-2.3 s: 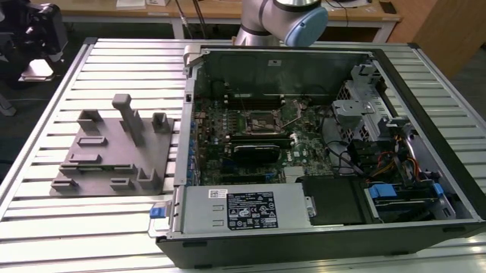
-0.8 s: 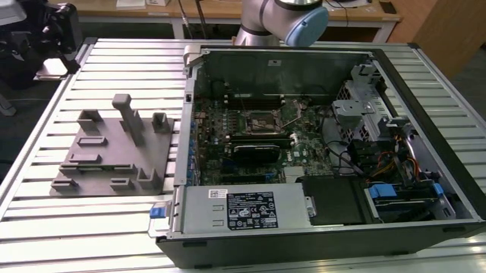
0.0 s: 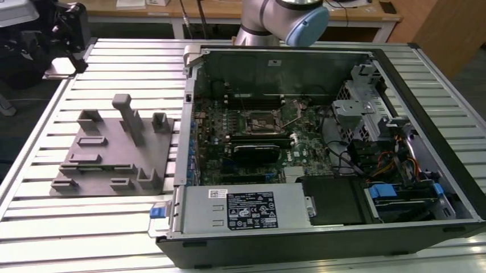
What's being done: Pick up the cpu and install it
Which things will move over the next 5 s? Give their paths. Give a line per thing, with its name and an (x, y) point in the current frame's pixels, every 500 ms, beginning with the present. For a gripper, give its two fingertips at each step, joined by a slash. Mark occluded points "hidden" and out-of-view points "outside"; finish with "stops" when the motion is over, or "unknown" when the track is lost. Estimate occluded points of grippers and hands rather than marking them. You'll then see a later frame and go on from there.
silver square CPU: (61, 68) (66, 67) (71, 66) (76, 66) (81, 65) (87, 65) (92, 64) (97, 64) (103, 63) (108, 62) (114, 62)
gripper: (85, 76)/(57, 76) (90, 76)/(62, 75) (95, 75)/(67, 75) (99, 75)/(71, 74) (103, 74)/(76, 74) (108, 73)/(80, 73) (113, 73)/(86, 73) (118, 72)/(91, 72) (124, 71)/(96, 71) (130, 71)/(103, 71) (135, 70)/(108, 70)

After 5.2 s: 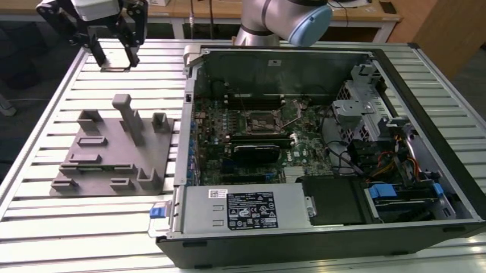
silver square CPU: (116, 61) (122, 61) (128, 60) (135, 60) (141, 59) (148, 59) (156, 58) (164, 57) (173, 56) (182, 54) (191, 53)
gripper: (136, 70)/(110, 70) (142, 70)/(115, 69) (147, 69)/(121, 69) (153, 68)/(127, 68) (160, 68)/(133, 68) (166, 67)/(140, 67) (173, 66)/(148, 66) (181, 65)/(155, 65) (189, 64)/(163, 64) (198, 63)/(172, 63) (207, 62)/(182, 62)

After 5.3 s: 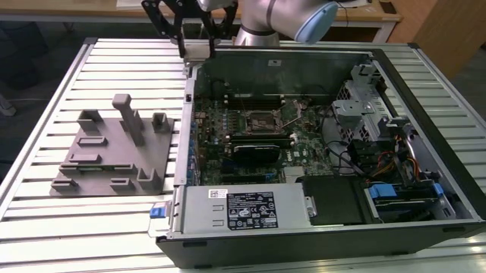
silver square CPU: (197, 52) (206, 51) (217, 49) (228, 49) (241, 50) (251, 53) (258, 56) (264, 60) (267, 64) (270, 67) (270, 71)
gripper: (212, 61)/(187, 61) (221, 60)/(197, 60) (230, 58)/(206, 58) (241, 57)/(217, 57) (252, 58)/(228, 57) (261, 60)/(238, 60) (269, 64)/(246, 64) (274, 68)/(251, 68) (277, 72)/(255, 72) (279, 76)/(257, 75) (279, 79)/(257, 79)

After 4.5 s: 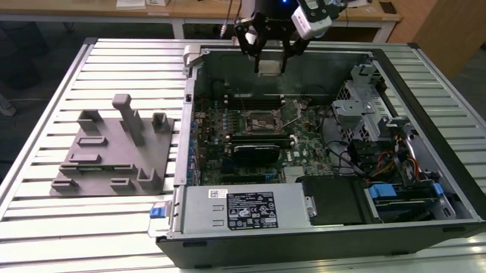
silver square CPU: (270, 67) (270, 71) (269, 75) (269, 79) (269, 82) (268, 86) (267, 89) (267, 92) stops
gripper: (279, 76)/(257, 75) (279, 79)/(257, 79) (278, 83)/(257, 82) (278, 86)/(257, 86) (277, 89)/(256, 89) (276, 92)/(256, 92) (276, 95)/(256, 95) (275, 98)/(255, 98) stops

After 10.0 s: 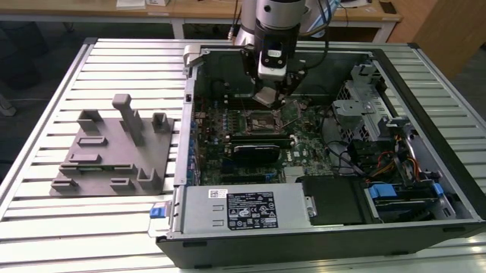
gripper: (275, 106)/(259, 97) (275, 108)/(259, 98) (274, 109)/(260, 98) (274, 109)/(261, 98) (273, 110)/(262, 98) (272, 111)/(262, 98) (272, 112)/(263, 98) (271, 112)/(263, 98) (270, 113)/(264, 99) stops

